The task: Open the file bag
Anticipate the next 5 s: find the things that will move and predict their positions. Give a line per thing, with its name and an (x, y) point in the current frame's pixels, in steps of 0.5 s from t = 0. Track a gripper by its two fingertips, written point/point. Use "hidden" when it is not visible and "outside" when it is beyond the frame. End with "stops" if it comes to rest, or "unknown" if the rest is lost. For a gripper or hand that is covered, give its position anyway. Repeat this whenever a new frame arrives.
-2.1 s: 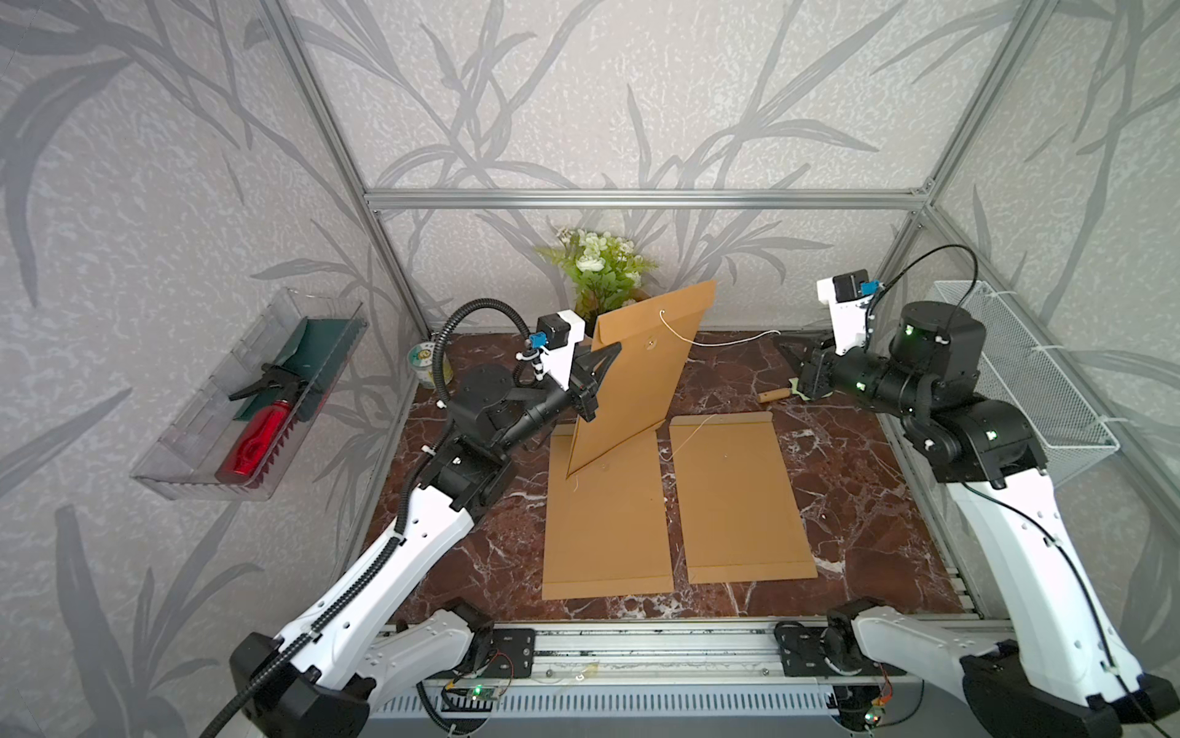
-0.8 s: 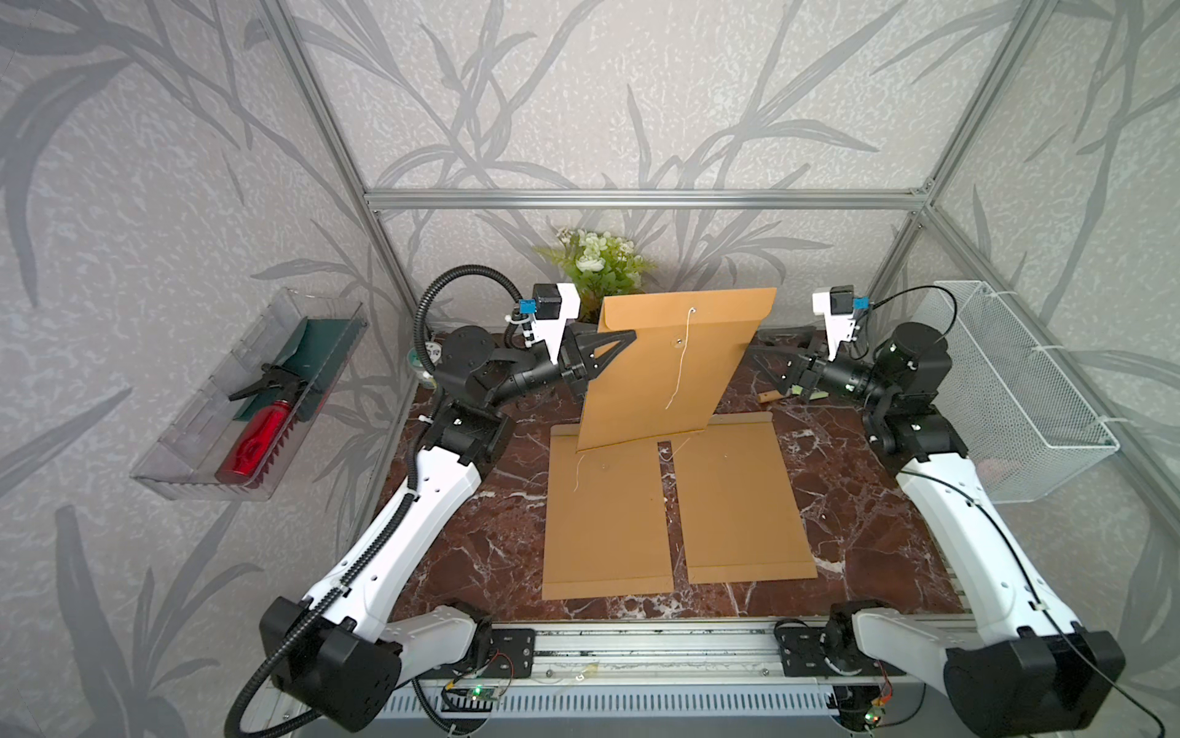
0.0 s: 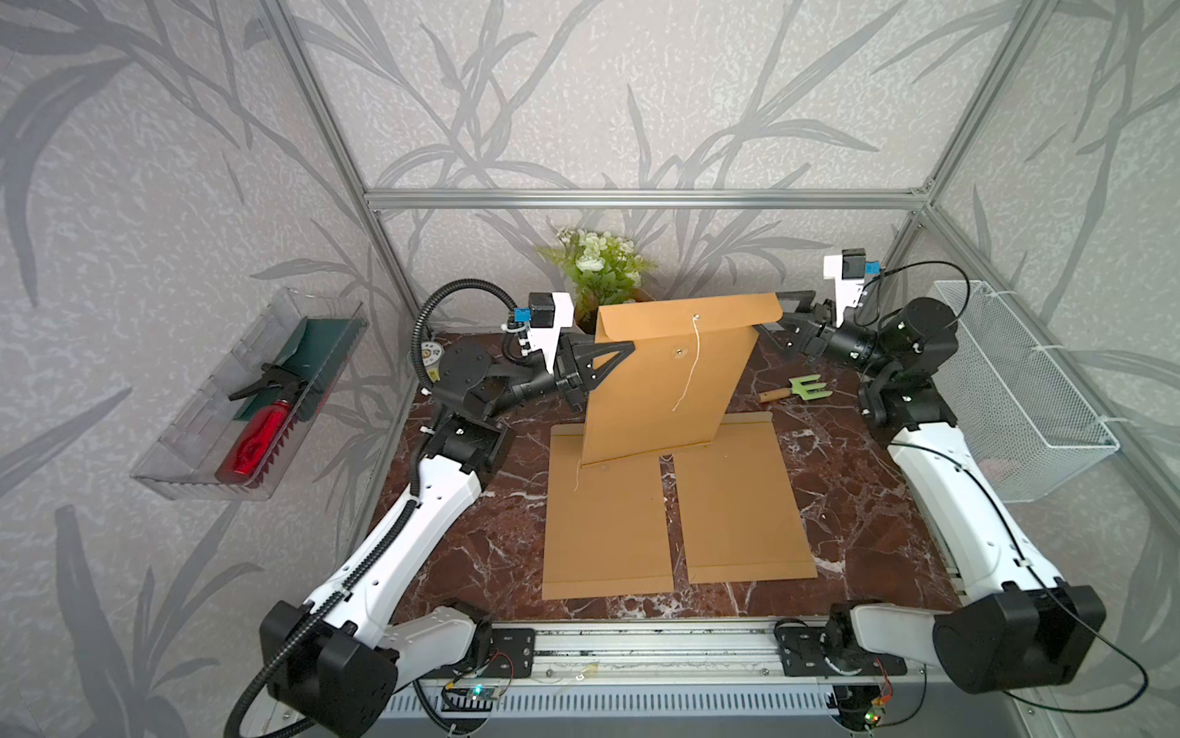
brown paper file bag: (671, 375) (674, 377) (676, 378) (678, 379) (685, 385) (691, 388) (693, 383) (692, 377) stops
robot's left gripper: (631, 344)/(631, 345) (632, 346)/(633, 348) (635, 346)/(636, 347) (638, 348)/(638, 349) (638, 348)/(638, 350) (633, 339)/(638, 353) (642, 301)/(646, 313) (644, 302)/(644, 303) (636, 296)/(636, 297) (629, 296)/(630, 297) (626, 300)/(626, 301)

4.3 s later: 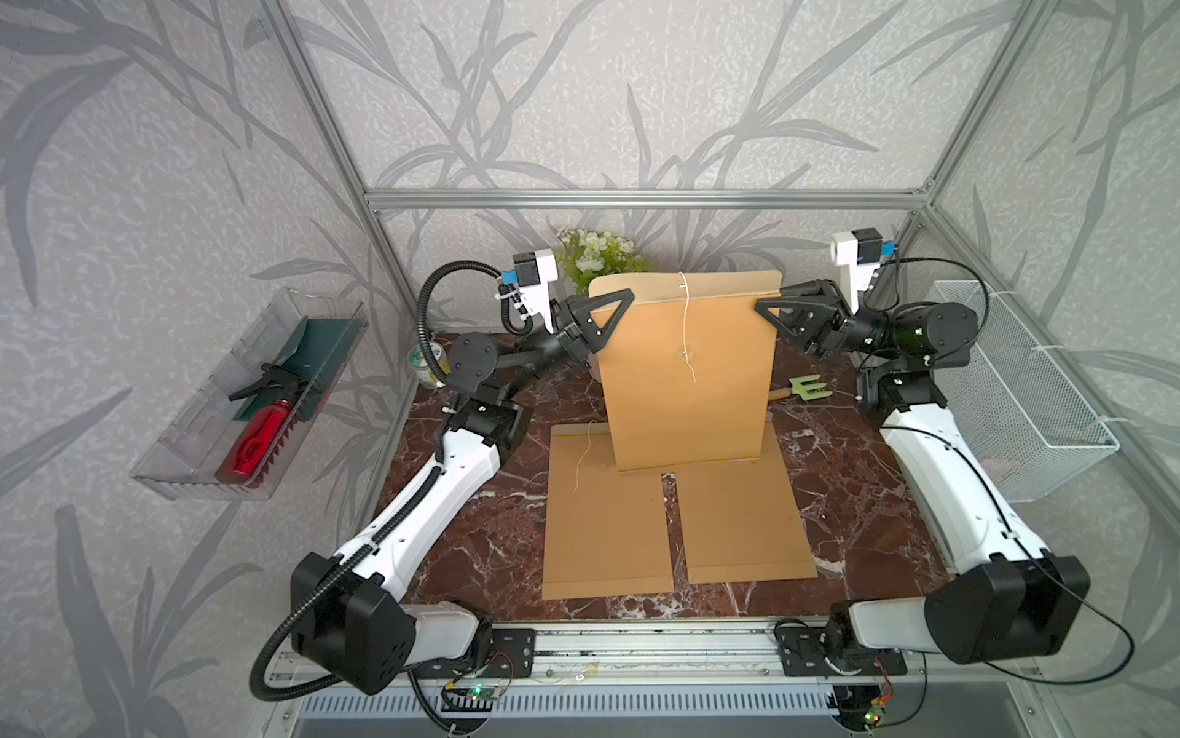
brown paper file bag: (686, 369) (685, 372) (683, 376) (681, 375) (678, 376) (656, 407) (602, 454) (556, 477) (527, 492) (497, 507) (479, 517)
robot's left gripper: (628, 293)/(629, 293) (630, 297)/(630, 298) (623, 301)/(624, 302) (621, 296)/(622, 296) (619, 294)/(619, 294) (581, 308)/(594, 315) (505, 340)/(529, 348) (490, 352)/(516, 361) (498, 359)/(522, 368) stops
robot's right gripper: (756, 303)/(754, 296) (748, 304)/(748, 303) (750, 312)/(743, 300) (725, 360)/(720, 347) (717, 372)/(717, 368) (694, 386)/(694, 385) (618, 425)/(619, 425) (558, 448)/(559, 448) (521, 472)/(522, 472) (514, 483)/(515, 483) (510, 480)/(519, 484)

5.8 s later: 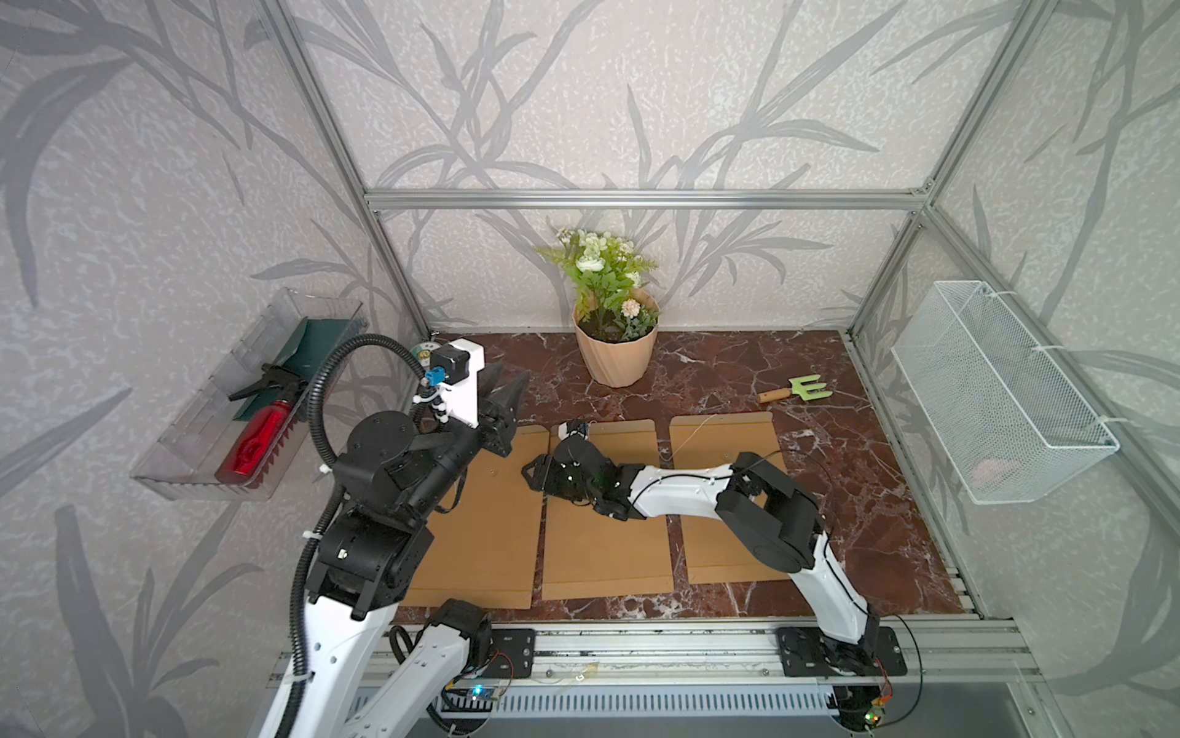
robot's left gripper: (506, 365)/(529, 374) (511, 368)/(536, 377) (496, 395)/(548, 401) (472, 421)/(524, 417) (449, 422)/(497, 415) (453, 422)/(501, 415) (459, 440)/(505, 432) stops
robot's right gripper: (524, 467)/(545, 474) (573, 444)/(596, 450) (645, 408)/(684, 409) (710, 420)/(756, 413) (737, 421)/(784, 415) (754, 417)/(802, 413) (755, 435)/(800, 429) (764, 427)/(810, 425) stops

